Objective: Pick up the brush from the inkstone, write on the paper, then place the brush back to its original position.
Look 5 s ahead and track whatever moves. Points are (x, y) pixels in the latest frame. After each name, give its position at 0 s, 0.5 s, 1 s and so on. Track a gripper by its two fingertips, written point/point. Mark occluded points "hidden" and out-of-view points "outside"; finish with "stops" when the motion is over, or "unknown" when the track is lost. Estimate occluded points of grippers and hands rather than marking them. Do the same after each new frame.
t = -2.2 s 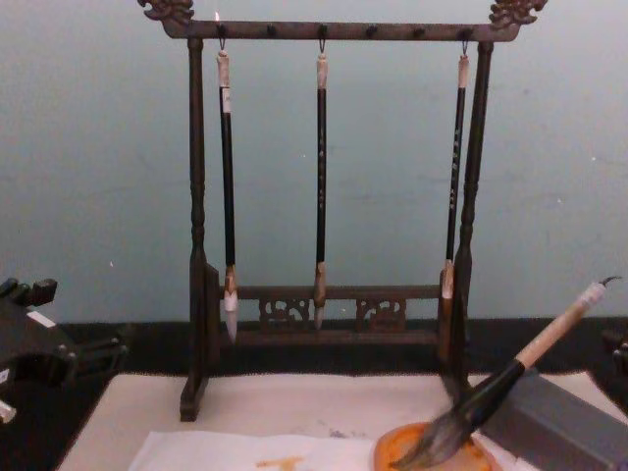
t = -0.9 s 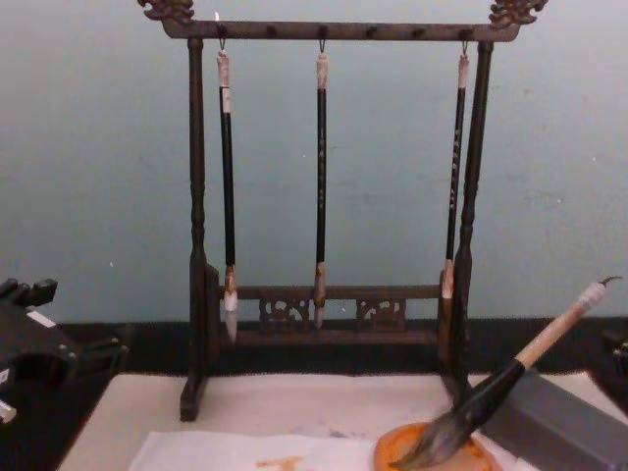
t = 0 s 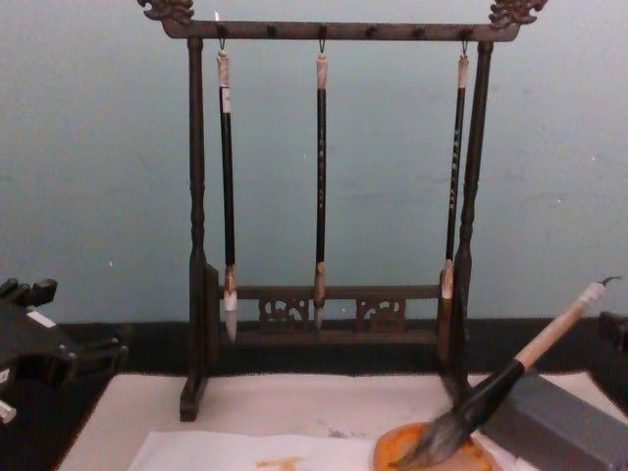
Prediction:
large calligraphy brush: (496, 383) (496, 383) (496, 383) (496, 383) (496, 383) (496, 383) (497, 381) (498, 371) (498, 355) (487, 319) (444, 291)
robot's right gripper: (606, 315)/outside (622, 284)/outside (612, 278)/outside (575, 277)/(605, 329) (558, 270)/(587, 321) (561, 276)/(585, 317) (570, 288)/(580, 306) (574, 293)/(579, 303) (571, 266)/(576, 276) (555, 208)/(560, 217) (497, 144)/(503, 151)

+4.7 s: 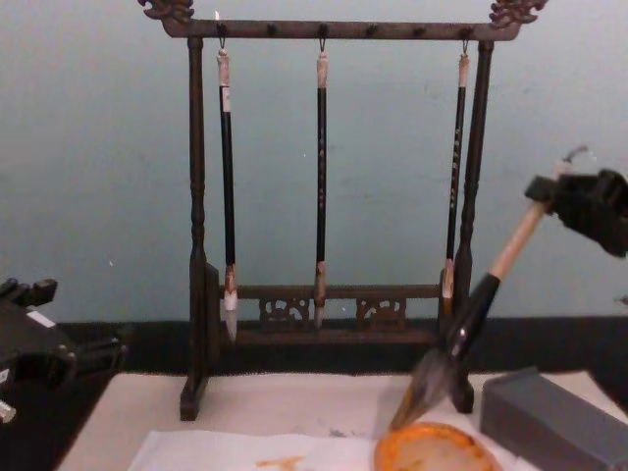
large calligraphy brush: (479, 299) (421, 286) (409, 316) (384, 343) (360, 380) (365, 386) (377, 385) (390, 384) (379, 389) (368, 395) (371, 403)
robot's right gripper: (537, 183)/(542, 192) (461, 140)/(467, 147) (419, 164)/(427, 167) (386, 168)/(395, 168) (355, 206)/(365, 206) (342, 222)/(352, 222) (356, 228)/(366, 228) (386, 214)/(396, 215) (393, 207)/(402, 208) (361, 216)/(371, 217) (368, 234)/(378, 234)

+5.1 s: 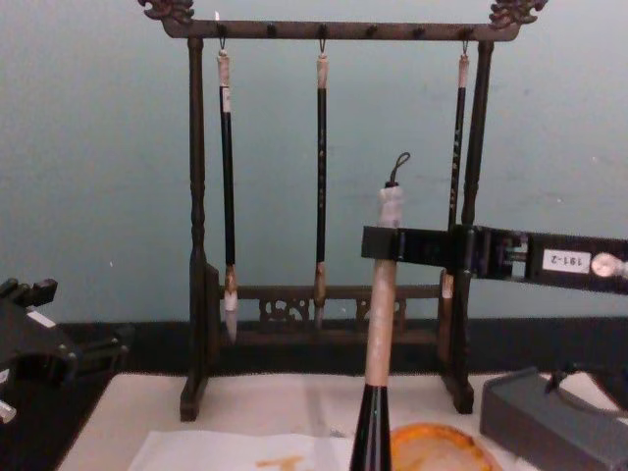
large calligraphy brush: (374, 404) (391, 397) (411, 383) (418, 374) (419, 353) (417, 323) (415, 293) (424, 282) (434, 275) (468, 248) (499, 271)
robot's right gripper: (371, 235)/(381, 235) (389, 232)/(398, 232) (410, 221)/(420, 221) (419, 215)/(429, 215) (418, 192)/(427, 193) (405, 173)/(416, 172) (421, 134)/(432, 135) (445, 126)/(456, 127) (444, 126)/(455, 127) (512, 107)/(521, 114) (585, 154)/(589, 167)

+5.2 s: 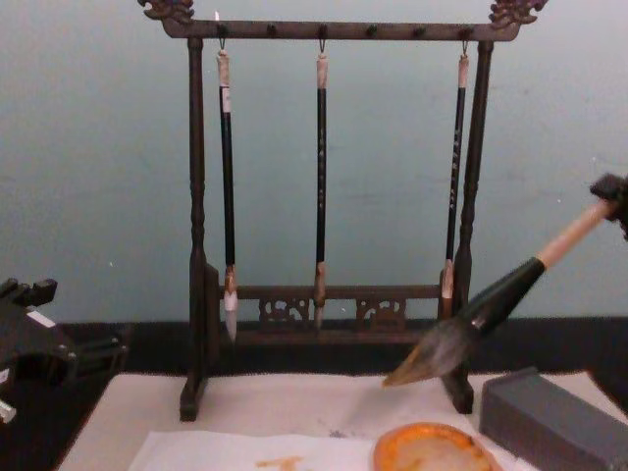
large calligraphy brush: (510, 287) (525, 338) (516, 363) (505, 369) (496, 372) (498, 377) stops
robot's right gripper: (606, 187)/(609, 201) (616, 262)/(618, 275) (599, 278)/(602, 291) (583, 281)/(587, 293) (573, 282)/(577, 293) (573, 287)/(578, 298) (572, 285)/(578, 297) (563, 270)/(581, 310) (560, 261)/(587, 319) (580, 260)/(609, 319) (602, 264)/outside

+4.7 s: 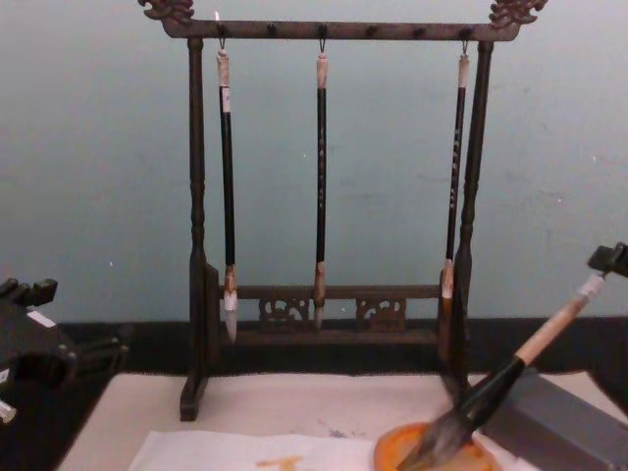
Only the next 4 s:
robot's right gripper: (601, 256)/outside (585, 274)/outside (578, 305)/outside (575, 329)/outside stops

